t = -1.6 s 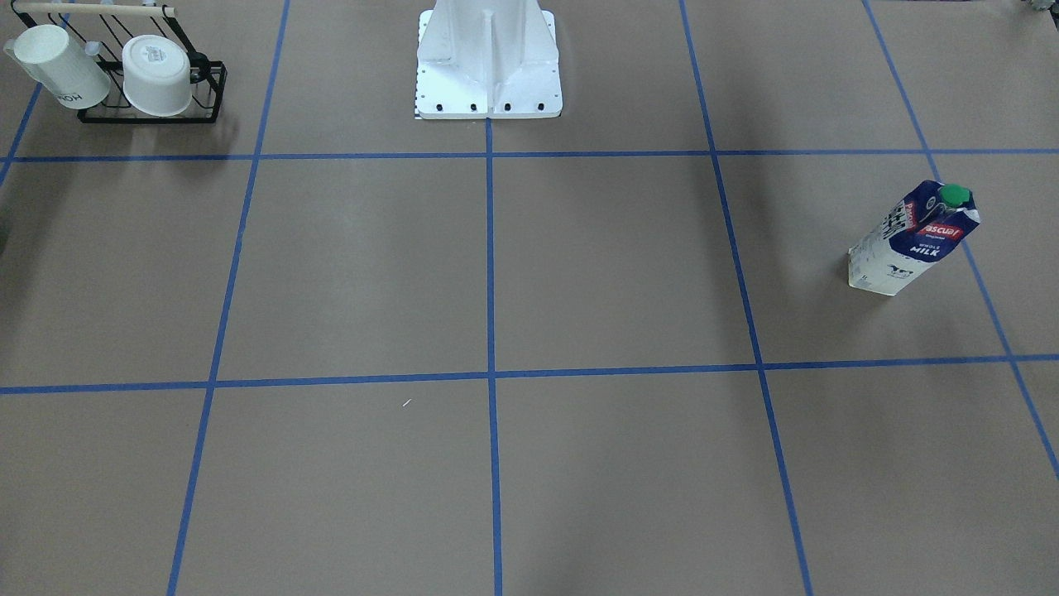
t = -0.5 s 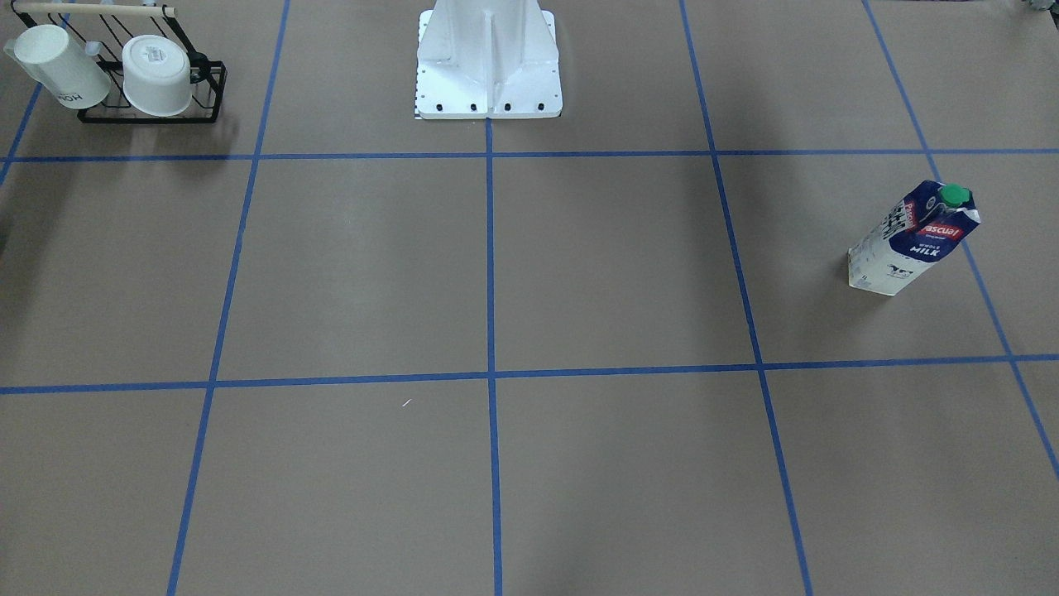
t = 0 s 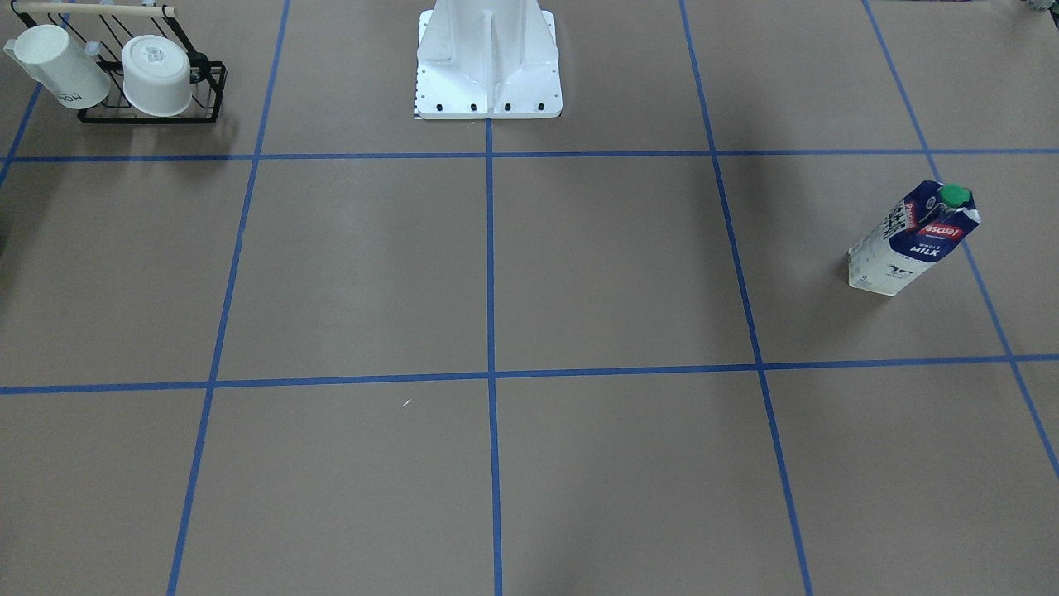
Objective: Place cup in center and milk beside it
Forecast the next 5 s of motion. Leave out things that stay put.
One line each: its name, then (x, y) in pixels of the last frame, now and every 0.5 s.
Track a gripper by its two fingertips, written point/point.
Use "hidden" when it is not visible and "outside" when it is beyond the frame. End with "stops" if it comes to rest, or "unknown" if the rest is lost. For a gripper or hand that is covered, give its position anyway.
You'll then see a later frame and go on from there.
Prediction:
white cup: hidden hidden hidden hidden hidden hidden (190, 308) (298, 286) (449, 255) (493, 237) (492, 244)
robot's right gripper: outside outside outside outside outside outside (64, 316)/(60, 318) (285, 307)/(281, 307) (434, 253)/(431, 253) (464, 233)/(460, 232) (467, 240)/(462, 240)

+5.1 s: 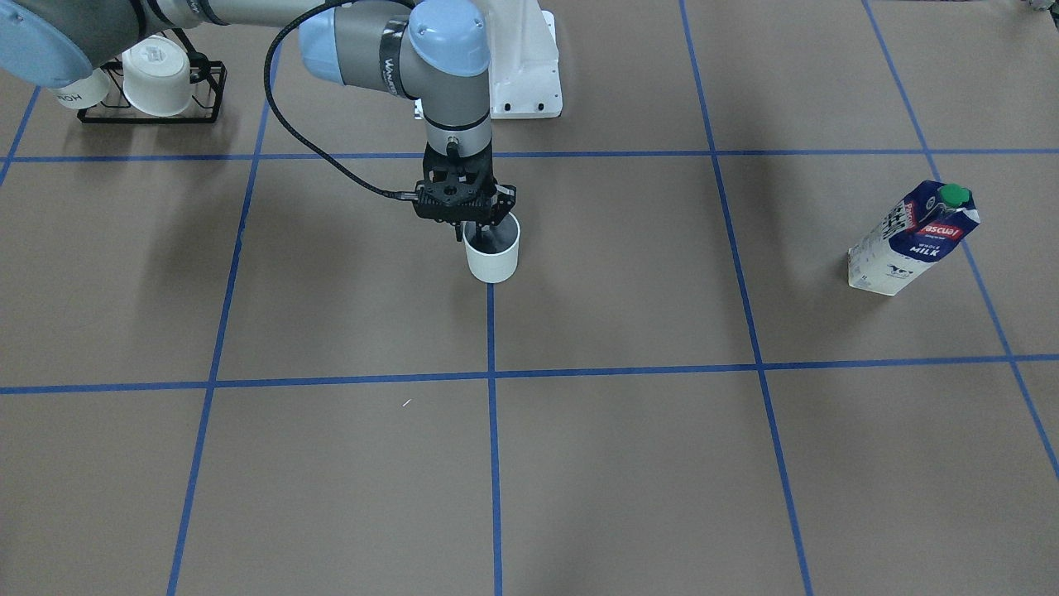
blue and white milk carton: (910, 238) (910, 238) (910, 238) (910, 238) (910, 238) (910, 238) (910, 238) (910, 238) (844, 241) (727, 241) (599, 231)
robot's left gripper: outside outside outside outside/(1006, 197) (1010, 215)/(950, 196) (984, 213)/(926, 195) (956, 217)/(918, 204) (951, 217)/(922, 208) (914, 207)/(886, 197) (763, 225)/(734, 217) (611, 208)/(580, 205)
robot's right gripper: (469, 243)/(461, 242) (477, 253)/(417, 252) (314, 309)/(229, 318) outside outside outside outside outside outside outside outside

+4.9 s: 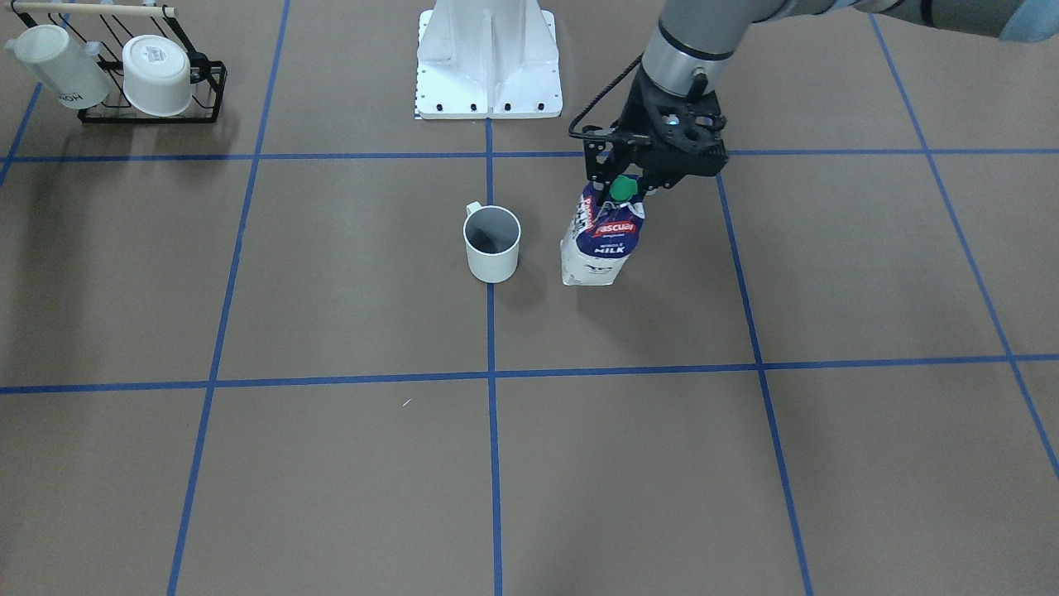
blue and white milk carton: (602, 232) (579, 230) (557, 228) (546, 227) stops
robot's left gripper: (630, 210)/(599, 207) (564, 207)/(534, 206) (564, 211)/(533, 210) (591, 185)/(524, 178) (698, 195)/(625, 182) (943, 234)/(861, 213) outside/(1053, 199) outside outside stops

